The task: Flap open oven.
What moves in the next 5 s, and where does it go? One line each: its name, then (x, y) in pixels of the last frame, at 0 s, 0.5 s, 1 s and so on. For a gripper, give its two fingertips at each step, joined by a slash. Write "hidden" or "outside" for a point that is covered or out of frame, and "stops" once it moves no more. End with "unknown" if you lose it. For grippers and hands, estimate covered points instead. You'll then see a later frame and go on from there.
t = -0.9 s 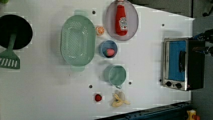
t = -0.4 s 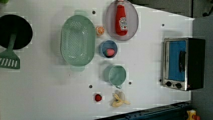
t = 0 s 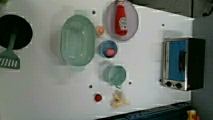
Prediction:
blue oven door with black handle: (177, 61) (177, 61) (177, 61) (177, 61) (177, 61) (177, 61) (177, 61) (177, 61) (176, 61) (173, 61) (165, 60)
robot gripper: outside (199, 76)/(200, 78) (200, 73)/(201, 75) (200, 68)/(202, 69) (190, 65)/(193, 66) (184, 63)/(188, 64) (180, 62)/(185, 62) (180, 62)/(184, 63) (178, 62)/(181, 62) (171, 60)/(173, 60) (157, 60)/(159, 60)

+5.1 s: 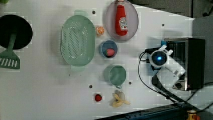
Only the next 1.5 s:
robot gripper: (153, 61)/(155, 61) (148, 61)/(150, 61) (149, 57)/(151, 58) (149, 53)/(152, 55)

